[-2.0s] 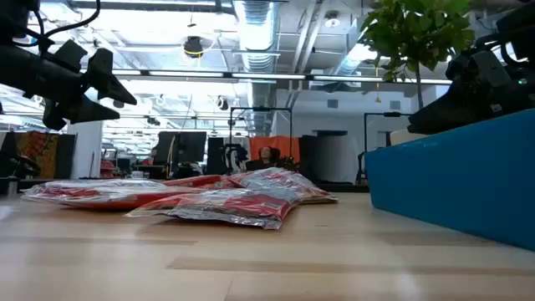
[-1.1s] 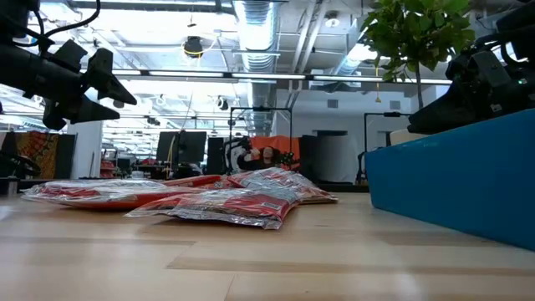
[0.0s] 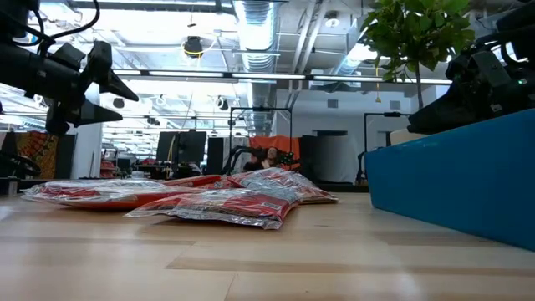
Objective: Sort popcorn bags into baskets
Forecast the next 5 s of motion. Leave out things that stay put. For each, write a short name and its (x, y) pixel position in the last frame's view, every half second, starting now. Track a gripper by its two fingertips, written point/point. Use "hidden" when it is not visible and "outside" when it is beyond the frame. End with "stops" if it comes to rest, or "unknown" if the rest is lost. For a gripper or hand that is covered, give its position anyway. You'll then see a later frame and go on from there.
red popcorn bag: (283, 185) (283, 185) (283, 185) (283, 185) (283, 183) (283, 159) (433, 47) (493, 102) hidden hidden hidden
robot's left gripper: (121, 112)/(135, 95) (123, 115)/(134, 92) outside outside (137, 5)/outside (134, 43)/(150, 28) (137, 53)/(154, 38) (142, 59)/(159, 46) stops
robot's right gripper: (408, 119)/(407, 129) (399, 65)/(398, 88) outside (330, 82)/(336, 94) (279, 205)/(303, 209) (290, 157)/(290, 158) (438, 48)/(438, 49) outside outside/(499, 89) (313, 65)/(301, 83) (261, 160)/(243, 161)

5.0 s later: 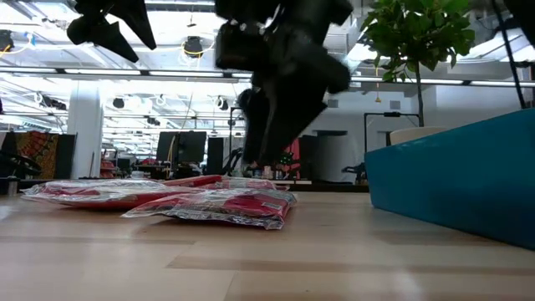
red popcorn bag: (220, 207) (228, 187) (272, 125) (385, 74) (458, 115) hidden hidden hidden hidden hidden hidden
red popcorn bag: (234, 186) (234, 186) (234, 186) (234, 186) (234, 186) (234, 186) (234, 186) (234, 186) (235, 187) (260, 135) (357, 66)
robot's right gripper: (261, 160)/(243, 161) (271, 212)/(268, 210) (278, 105)/(278, 105) (414, 58)/(414, 58) (489, 103)/(490, 103) (448, 132)/(464, 126) (256, 91)/(272, 99) (242, 156)/(250, 154) (256, 199)/(258, 197) (276, 125)/(277, 125) (378, 27)/(378, 27)

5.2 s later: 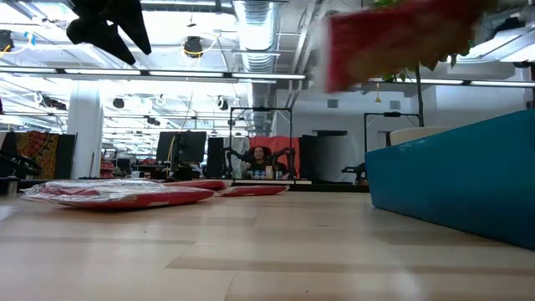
red popcorn bag: (403, 38) (520, 97) (529, 117) hidden hidden hidden hidden hidden hidden hidden hidden
red popcorn bag: (193, 186) (193, 186) (193, 186) (193, 186) (193, 186) (193, 186) (200, 185) (269, 145) (353, 96) (444, 85) hidden
red popcorn bag: (252, 191) (252, 191) (252, 191) (252, 191) (252, 191) (252, 191) (264, 191) (271, 191) (276, 192) stops
robot's left gripper: (139, 63)/(153, 51) (140, 66)/(154, 57) (139, 69)/(154, 61) (139, 72)/(151, 61) (129, 77)/(141, 68) (127, 78)/(139, 70) (126, 78)/(139, 70) (126, 78)/(139, 70) (127, 77)/(139, 70) (130, 75)/(143, 68) (134, 73)/(148, 65)
robot's right gripper: (441, 11)/(441, 11) outside outside (413, 51)/(396, 68) (239, 120)/(246, 121) (193, 162)/(208, 161) (217, 201)/(220, 199) (249, 137)/(249, 137) (322, 50)/(322, 50) (487, 54)/(487, 55) (531, 111)/(522, 112)

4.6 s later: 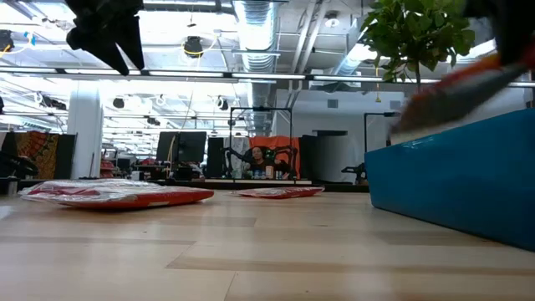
red popcorn bag: (279, 192) (279, 192) (279, 192) (280, 192) (283, 188) (302, 133) (394, 84) (445, 82) (415, 131) stops
robot's right gripper: (509, 66)/(508, 67) (533, 119)/(516, 119) (355, 96)/(351, 99) (257, 153)/(268, 150) (278, 202)/(284, 199) (291, 133)/(291, 133) (438, 35)/(438, 35) (443, 86)/(450, 85) (400, 111)/(422, 108) (207, 109)/(221, 115) (174, 192)/(191, 189)

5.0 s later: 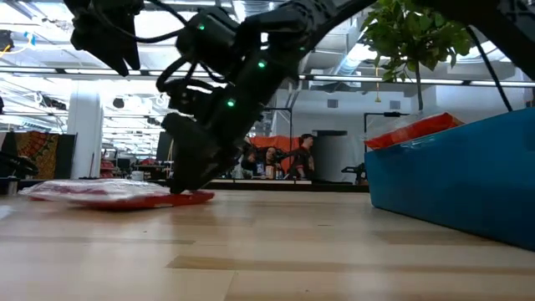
red popcorn bag: (415, 131) (415, 132) (415, 132) (415, 136) (415, 139) (415, 137) (415, 137) (415, 140) (415, 145) hidden hidden
red popcorn bag: (120, 196) (195, 165) (277, 128) (397, 86) (486, 94) hidden hidden hidden hidden hidden hidden
robot's left gripper: (131, 75)/(141, 68) (131, 75)/(142, 68) (132, 75)/(142, 68) (133, 74)/(143, 68) (142, 70)/(153, 63) (140, 74)/(153, 69) stops
robot's right gripper: (174, 192)/(191, 189) (214, 189)/(215, 189) (292, 93)/(292, 93) (418, 16)/(418, 16) outside outside outside outside outside (512, 105)/(509, 110) (439, 134)/(440, 133)

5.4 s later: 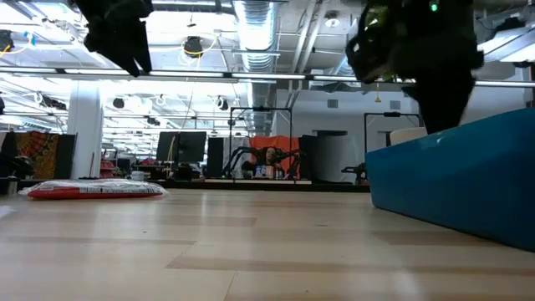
red popcorn bag: (94, 189) (94, 189) (104, 189) (154, 189) (177, 182) (188, 188) (198, 196) stops
robot's left gripper: (141, 77)/(152, 71) (111, 144)/(120, 138) (79, 197)/(92, 199) (138, 194)/(138, 193) (182, 162)/(182, 162) (193, 167)/(193, 167) (202, 163)/(202, 163) (171, 111)/(171, 111) (150, 63)/(150, 63) (146, 64)/(146, 64) (144, 67)/(144, 67)
robot's right gripper: (442, 156)/(444, 155) (390, 67)/(396, 73) (383, 56)/(394, 68) (315, 51)/(324, 59) (240, 62)/(247, 71) (218, 119)/(226, 126) (222, 132)/(227, 138) (215, 139)/(221, 142) (217, 157)/(225, 156) (222, 169)/(231, 167) (221, 193)/(228, 188)

